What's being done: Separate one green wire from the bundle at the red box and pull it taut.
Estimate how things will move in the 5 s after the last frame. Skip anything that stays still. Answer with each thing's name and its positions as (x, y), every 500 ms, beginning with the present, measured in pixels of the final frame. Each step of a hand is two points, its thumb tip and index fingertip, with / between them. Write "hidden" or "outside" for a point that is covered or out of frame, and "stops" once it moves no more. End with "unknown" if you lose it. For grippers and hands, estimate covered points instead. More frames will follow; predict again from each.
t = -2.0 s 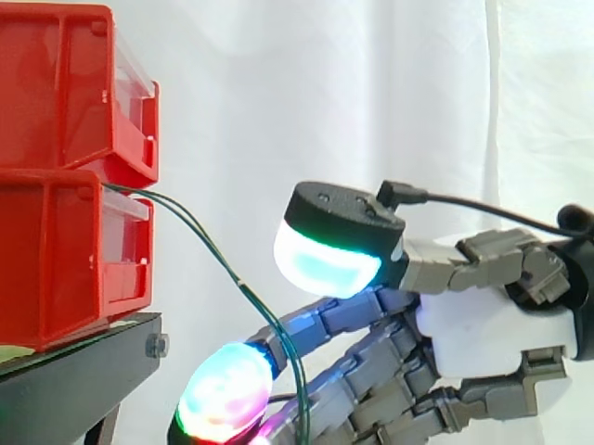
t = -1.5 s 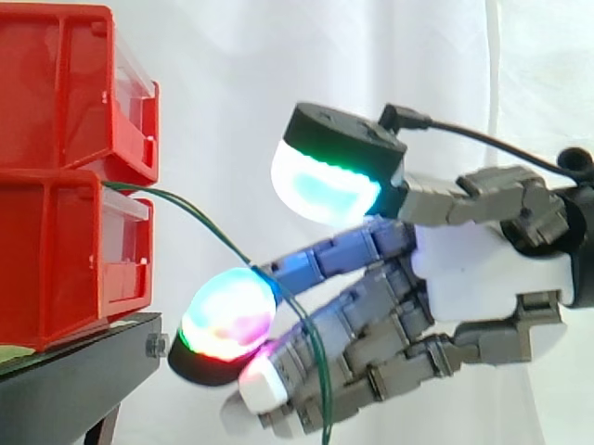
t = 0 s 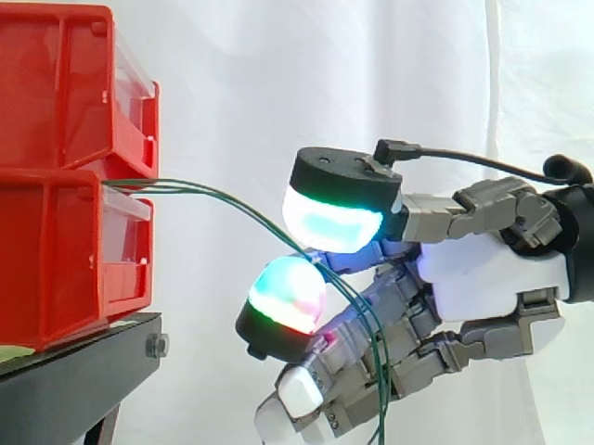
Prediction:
green wire bundle: (310, 258) (340, 242) (356, 219) (364, 200) (363, 191) (368, 177) (379, 174) (390, 170) (395, 172) (395, 172) (410, 176)
five-fingered robot hand: (325, 235)/(292, 273) (364, 239)/(334, 258) (362, 195)/(344, 233) (389, 192)/(359, 215) (391, 181)/(358, 206) (380, 153)/(359, 192) (391, 152)/(367, 187) (403, 150)/(375, 183) (405, 143)/(375, 184) (408, 150)/(389, 186) (459, 159)/(441, 195)

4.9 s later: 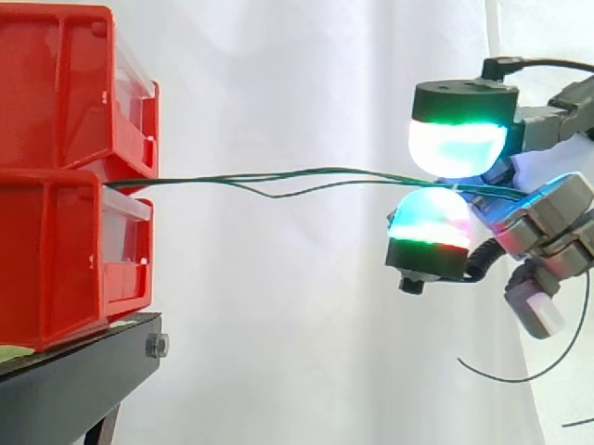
green wire bundle: (408, 181) (416, 156) (403, 124) (394, 115) (394, 114) (394, 113) (394, 115) (392, 113) (389, 109) (386, 107) (383, 100)
five-fingered robot hand: (452, 162)/(433, 200) (488, 146)/(472, 175) (445, 95)/(441, 141) (445, 102)/(440, 133) (455, 106)/(439, 133) (465, 110)/(438, 134) (450, 99)/(432, 135) (440, 96)/(425, 133) (442, 101)/(422, 130) (428, 89)/(415, 125) (425, 94)/(406, 120)

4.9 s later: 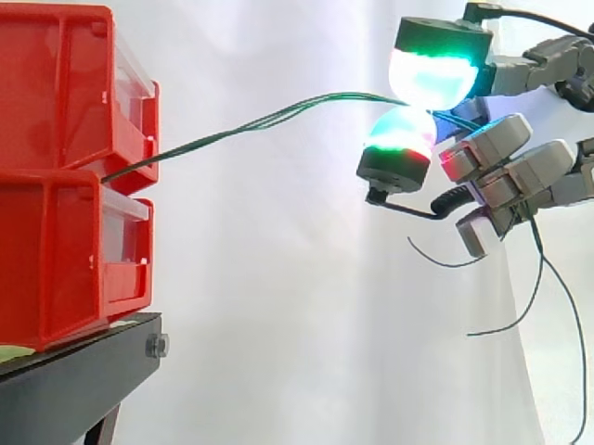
five-fingered robot hand: (428, 94)/(407, 119) (416, 94)/(402, 123) (414, 85)/(394, 113) (398, 91)/(394, 114) (412, 93)/(391, 115) (409, 91)/(391, 114) (401, 89)/(392, 112) (408, 89)/(392, 112) (414, 87)/(392, 112) (397, 73)/(392, 111) (396, 84)/(394, 106)

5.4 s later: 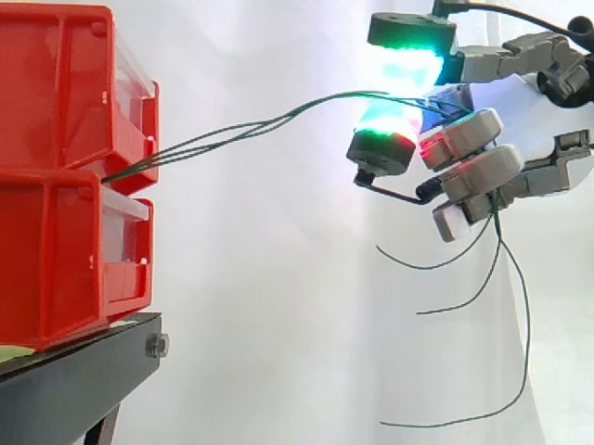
green wire bundle: (373, 95) (362, 83) (372, 125) (374, 126) (372, 132) (370, 137) stops
five-fingered robot hand: (396, 84)/(394, 106) (397, 72)/(388, 92) (406, 114)/(395, 135) (404, 117)/(391, 138) (404, 122)/(390, 143) (406, 126)/(390, 149) stops

